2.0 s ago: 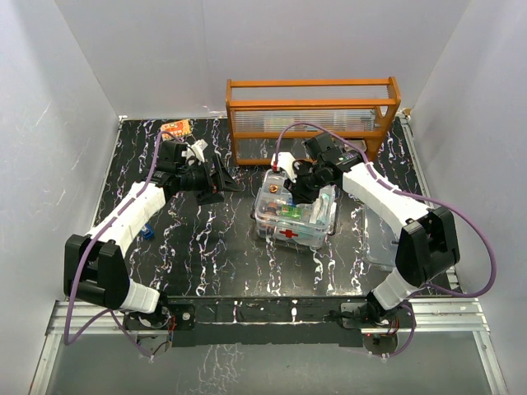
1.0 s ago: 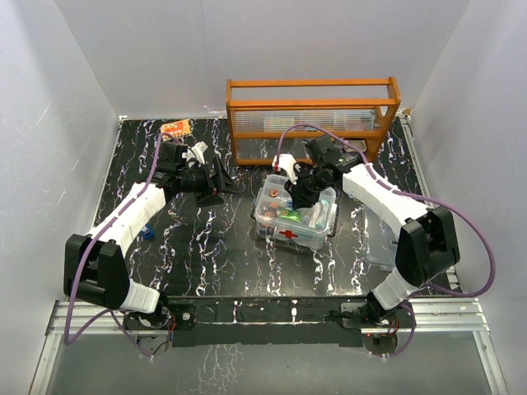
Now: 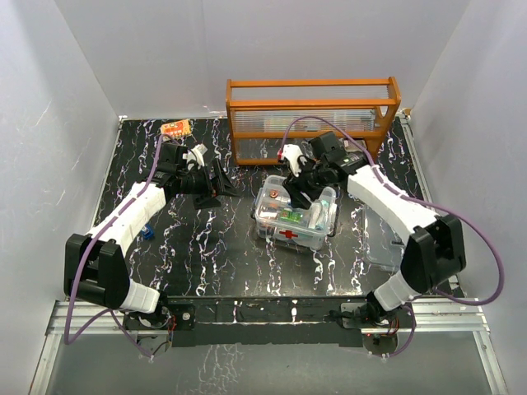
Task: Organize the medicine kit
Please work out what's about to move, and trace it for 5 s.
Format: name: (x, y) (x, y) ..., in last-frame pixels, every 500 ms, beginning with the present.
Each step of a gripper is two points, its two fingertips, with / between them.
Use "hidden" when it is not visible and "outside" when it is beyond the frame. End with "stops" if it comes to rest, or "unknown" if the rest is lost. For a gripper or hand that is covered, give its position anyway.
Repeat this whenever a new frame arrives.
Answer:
clear first-aid box with red cross: (295, 213) (295, 213) (295, 213) (295, 213) (279, 213) (263, 212) (254, 212) stops
clear divided tray of medicines: (296, 206) (296, 206) (296, 206) (296, 206) (279, 205) (263, 205) (254, 205) stops
robot's left gripper: (221, 204)/(239, 194) (213, 203)/(234, 194) (206, 199)/(229, 193) (221, 198)/(240, 191) (221, 202)/(239, 194) (209, 205)/(230, 196) (205, 206)/(224, 199) (203, 205)/(224, 198) (200, 197)/(223, 191) (201, 189)/(224, 184) (202, 189)/(224, 184)
robot's right gripper: (292, 204)/(300, 191) (308, 175)/(330, 164) (331, 194)/(350, 198) (329, 198)/(338, 201) (322, 199)/(328, 202) (288, 201)/(296, 204) (285, 194)/(303, 201) (350, 187)/(376, 203) (408, 213)/(425, 239) (405, 213)/(422, 239) (403, 211)/(421, 236)

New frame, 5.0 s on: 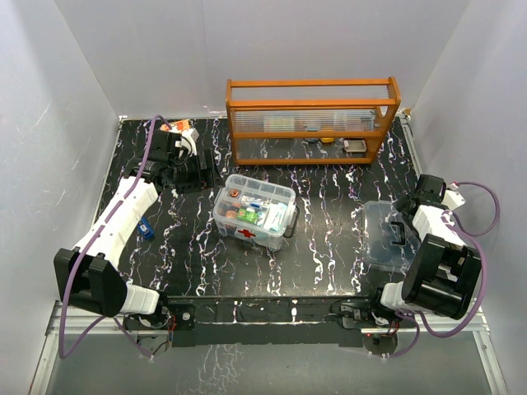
clear lid with black handle: (391, 235) (383, 232) (364, 227) (339, 224) (333, 227) (328, 230) (327, 231) (326, 230) (327, 225) (329, 218) (340, 205)
robot's left gripper: (202, 189)/(224, 184) (201, 189)/(224, 184) (202, 189)/(225, 185) (202, 189)/(225, 185) (203, 190)/(226, 185) (204, 190)/(226, 185) (205, 191)/(227, 186) (206, 191)/(228, 186) (211, 189)/(232, 185) (223, 185)/(242, 181) (241, 185)/(260, 182)
robot's right gripper: (404, 211)/(422, 236) (404, 215)/(422, 240) (375, 214)/(393, 237) (347, 214)/(367, 228) (346, 222)/(365, 232) (341, 223)/(360, 233) (339, 228)/(359, 237) (339, 230)/(356, 238) (337, 228)/(352, 235) (345, 217)/(359, 225) (354, 208)/(368, 217)

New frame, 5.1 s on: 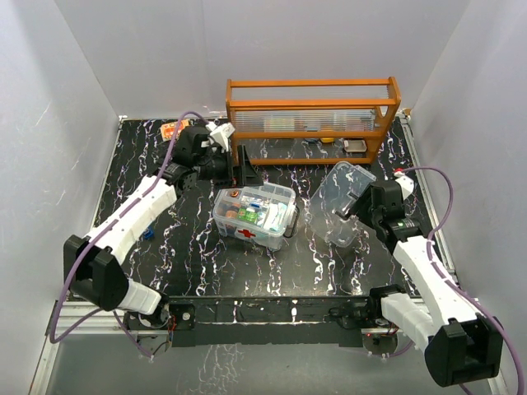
clear lid with black handle: (341, 203) (350, 189) (344, 186) (331, 186) (318, 180) (288, 151) (277, 129) (274, 121) (274, 123) (274, 142) (284, 181)
robot's left gripper: (245, 185)/(264, 182) (282, 185)/(300, 185) (300, 187)/(317, 187) (307, 190)/(313, 190) (302, 187)/(305, 187) (281, 163)/(285, 163) (267, 134)/(269, 131) (268, 131)/(270, 127) (268, 134)/(269, 130) (252, 154)/(264, 140) (201, 181)/(225, 168)
robot's right gripper: (355, 206)/(369, 215) (363, 195)/(377, 205) (356, 190)/(371, 198) (338, 191)/(352, 195) (325, 186)/(344, 191) (324, 165)/(338, 175) (326, 143)/(326, 154) (320, 132)/(316, 142) (315, 131)/(313, 135) (314, 134)/(313, 138) (306, 145)/(306, 149)

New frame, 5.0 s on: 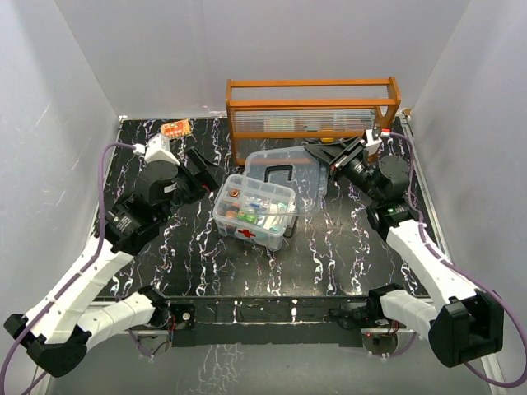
clear lid with black handle: (284, 181) (264, 193) (252, 196) (252, 196) (251, 199) (252, 200) (253, 203) stops
robot's left gripper: (200, 181)/(224, 168) (180, 173)/(205, 158) (185, 184)/(204, 168) (198, 194)/(213, 179) (205, 196)/(217, 182) (209, 200)/(219, 188) (213, 203)/(220, 194) (214, 202)/(220, 194) stops
robot's right gripper: (306, 146)/(306, 150) (287, 157)/(287, 161) (266, 157)/(267, 162) (274, 157)/(274, 161) (279, 167)/(279, 171) (280, 168)/(281, 176) (284, 172)/(286, 186) (293, 179)/(301, 194) (288, 193)/(305, 203) (285, 209)/(297, 215) (287, 210)/(294, 215)

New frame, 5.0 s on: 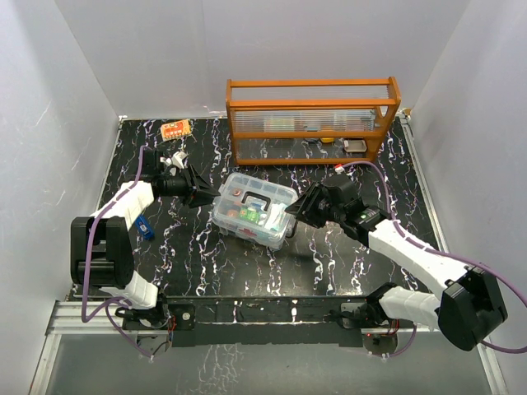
clear first-aid box with red cross: (254, 212) (254, 212) (254, 212) (254, 212) (254, 212) (252, 211) (246, 206) stops
clear lid with black handle: (254, 207) (254, 204) (255, 202) (256, 203) (256, 203) (253, 201) (246, 197) (243, 194) stops
clear divided tray of medicines: (254, 205) (254, 205) (254, 205) (254, 205) (254, 205) (252, 203) (246, 199) stops
robot's left gripper: (216, 200)/(220, 194) (215, 199)/(220, 191) (216, 197)/(221, 190) (218, 196)/(223, 189) (218, 200)/(224, 192) (219, 202)/(224, 195) (210, 205)/(216, 199) (201, 206)/(216, 194) (197, 200)/(217, 186) (197, 192)/(217, 181) (203, 201)/(218, 191)
robot's right gripper: (287, 210)/(294, 215) (289, 205)/(295, 211) (292, 202)/(298, 208) (294, 204)/(303, 212) (291, 207)/(302, 215) (288, 205)/(295, 210) (277, 193)/(284, 195) (271, 191)/(285, 194) (273, 191)/(295, 198) (274, 189)/(294, 198) (270, 192)/(288, 203)

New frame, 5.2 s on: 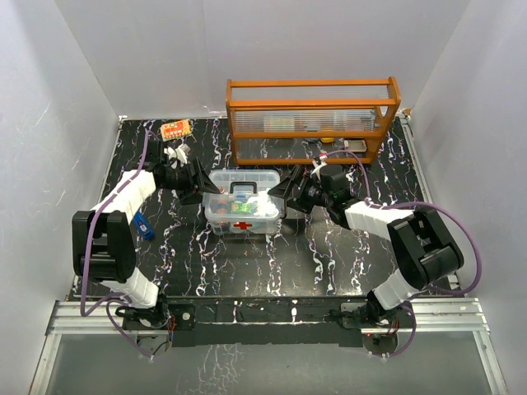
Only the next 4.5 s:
robot's right gripper: (269, 192)/(286, 203) (268, 192)/(281, 203) (277, 191)/(288, 200) (277, 192)/(290, 200) (272, 193)/(289, 202) (276, 193)/(289, 199) (276, 191)/(288, 196) (275, 192)/(285, 194) (275, 190)/(282, 191) (271, 183)/(287, 186)

